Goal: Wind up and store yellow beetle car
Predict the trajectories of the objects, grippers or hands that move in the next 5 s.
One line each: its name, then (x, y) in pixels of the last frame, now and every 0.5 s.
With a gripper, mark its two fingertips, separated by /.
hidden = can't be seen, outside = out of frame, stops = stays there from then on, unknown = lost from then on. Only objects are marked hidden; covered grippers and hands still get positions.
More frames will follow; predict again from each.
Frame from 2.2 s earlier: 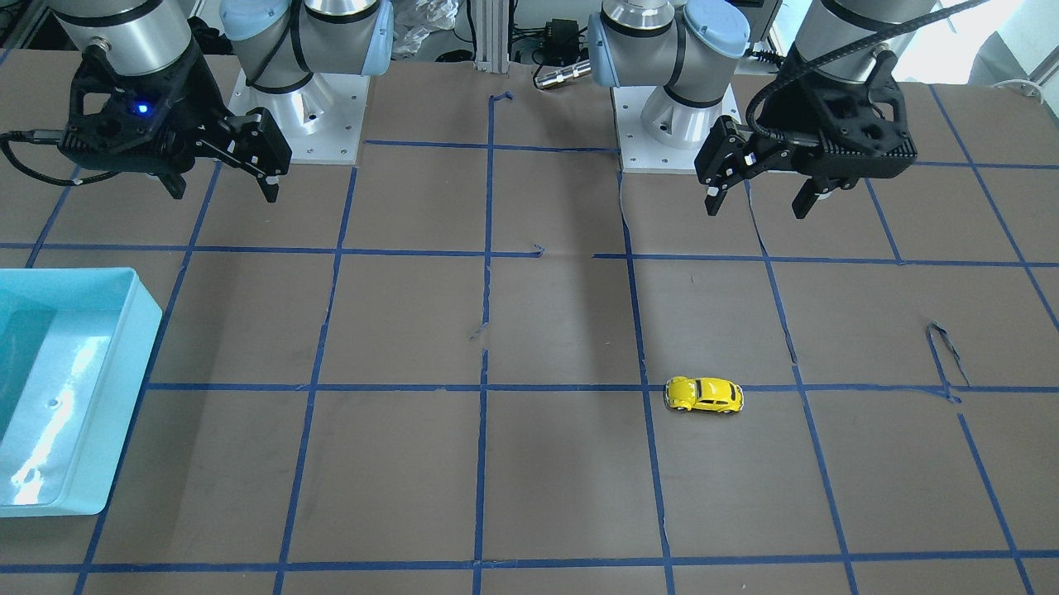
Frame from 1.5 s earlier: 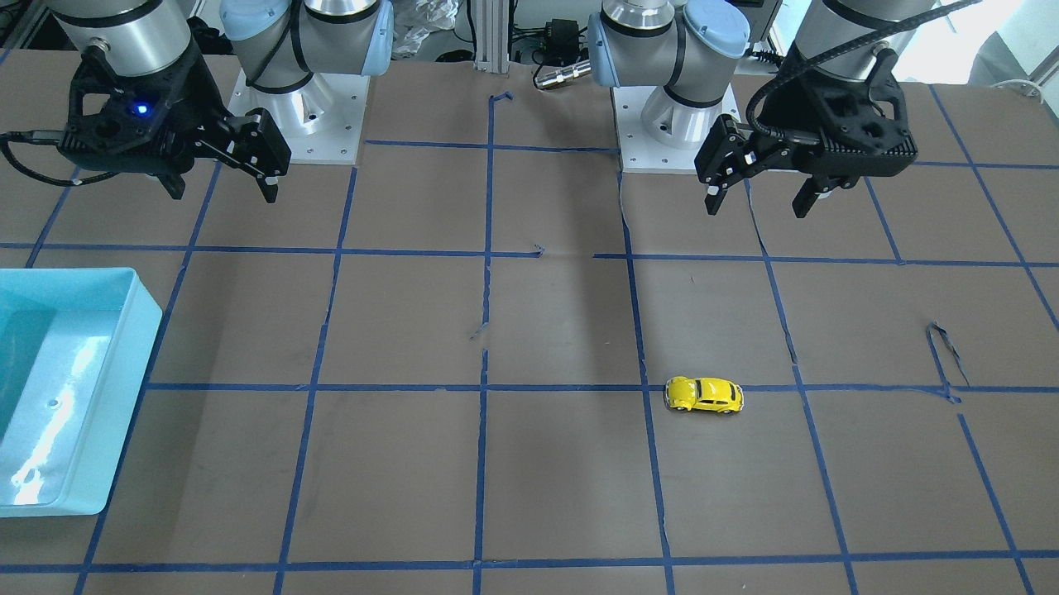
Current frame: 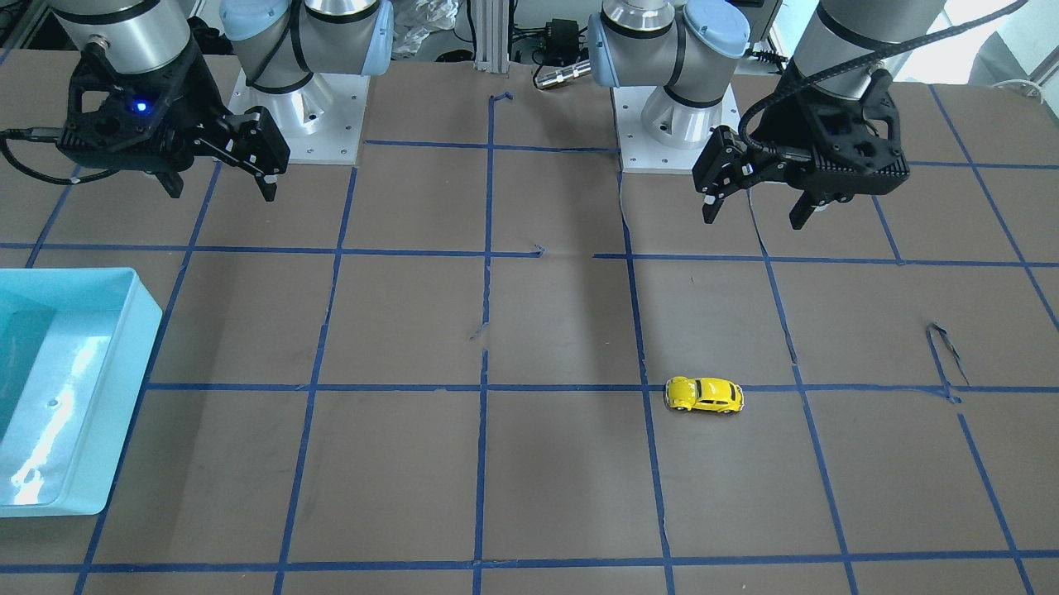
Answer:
yellow beetle toy car: (703, 395) (703, 395) (703, 395) (703, 395) (703, 395) (703, 395) (703, 395) (703, 395) (709, 395) (719, 396) (730, 397)
robot's left gripper: (788, 223)/(709, 217) (789, 221)/(710, 216) (791, 223)/(711, 216) (784, 281)/(708, 249) (759, 353)/(724, 295) (731, 391)/(716, 334) (720, 415)/(710, 361) (715, 416)/(706, 363) (709, 413)/(702, 371) (712, 410)/(707, 383) (740, 411)/(735, 385)

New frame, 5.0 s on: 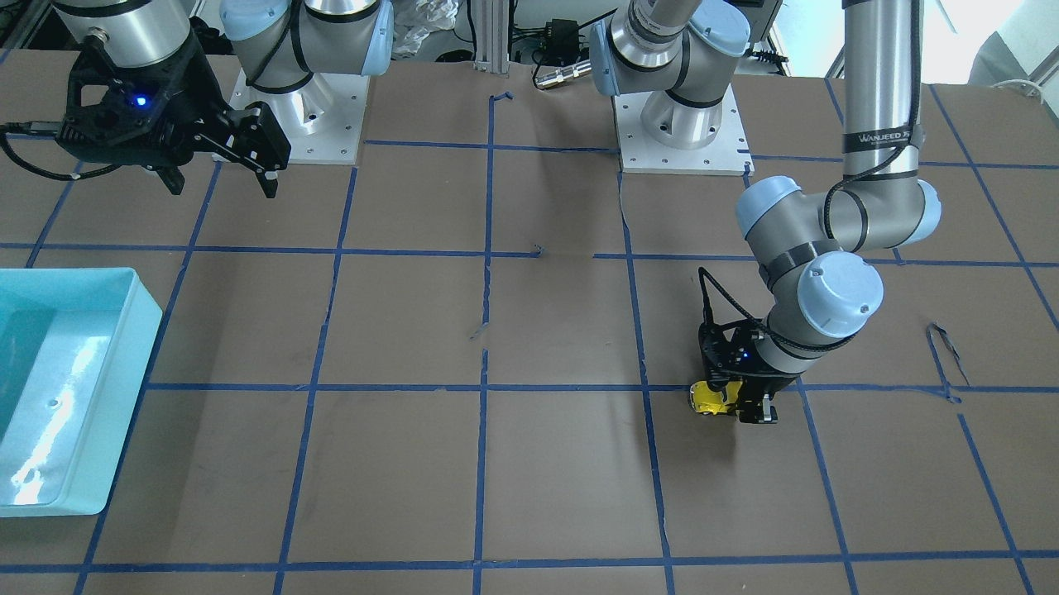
yellow beetle toy car: (728, 397) (748, 396) (768, 395) (764, 395) (737, 394) (703, 393) (510, 388) (317, 382) (221, 380) (199, 379) (185, 378)
robot's left gripper: (738, 411)/(732, 385) (764, 410)/(758, 383) (780, 408)/(774, 382) (790, 407)/(783, 382) (794, 412)/(785, 380) (799, 418)/(786, 374) (791, 421)/(776, 376) (739, 411)/(712, 361) (725, 364)/(670, 325) (756, 306)/(680, 289) (760, 245)/(686, 247)
robot's right gripper: (270, 191)/(183, 188) (270, 191)/(183, 188) (270, 190)/(183, 188) (270, 190)/(183, 188) (270, 190)/(183, 188) (270, 190)/(183, 188) (270, 190)/(183, 188) (269, 190)/(183, 188) (269, 190)/(182, 188) (267, 196)/(180, 195) (256, 232)/(170, 255)

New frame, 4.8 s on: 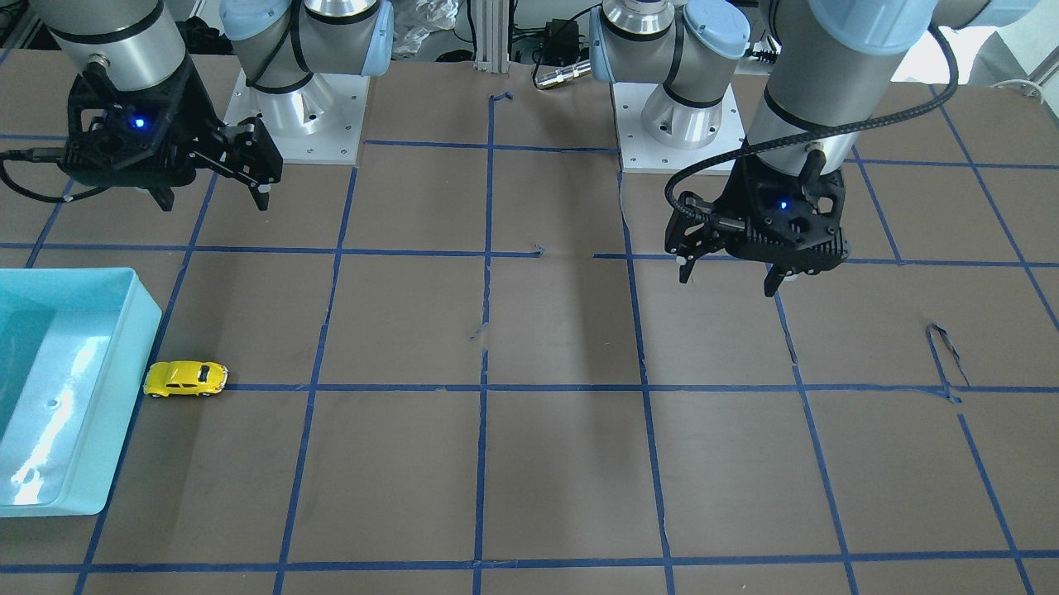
yellow beetle toy car: (185, 378) (185, 378) (185, 378) (185, 378) (183, 380) (181, 381) (179, 382) (113, 364) (45, 346) (46, 364) (48, 381)
robot's left gripper: (763, 261)/(687, 257) (770, 234)/(697, 239) (782, 232)/(704, 238) (785, 225)/(706, 230) (784, 221)/(704, 226) (786, 218)/(705, 223) (787, 212)/(705, 216) (778, 215)/(698, 217) stops
robot's right gripper: (259, 215)/(171, 225) (224, 265)/(150, 310) (170, 326)/(119, 384) (190, 342)/(151, 399) (202, 349)/(167, 404) (206, 357)/(184, 396) (193, 365)/(175, 393) (186, 358)/(165, 391) (68, 333)/(43, 369) (18, 348)/outside (56, 367)/(40, 398)

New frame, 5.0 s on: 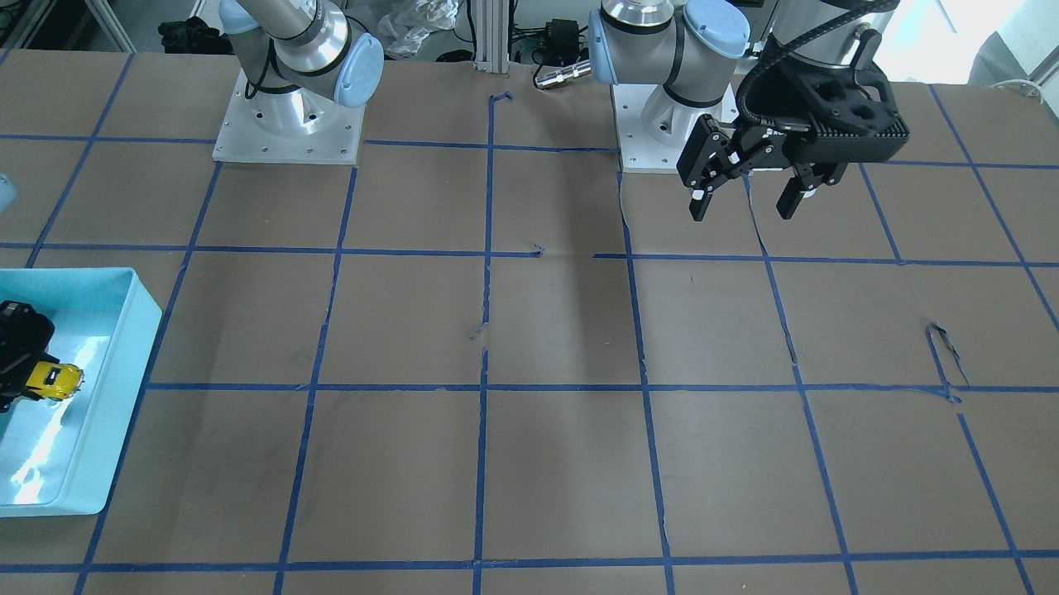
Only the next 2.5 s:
robot's right gripper: (55, 367)/(38, 398) (51, 355)/(16, 412) (24, 310)/outside (41, 259)/outside (149, 241)/(58, 241) (253, 222)/(164, 217)

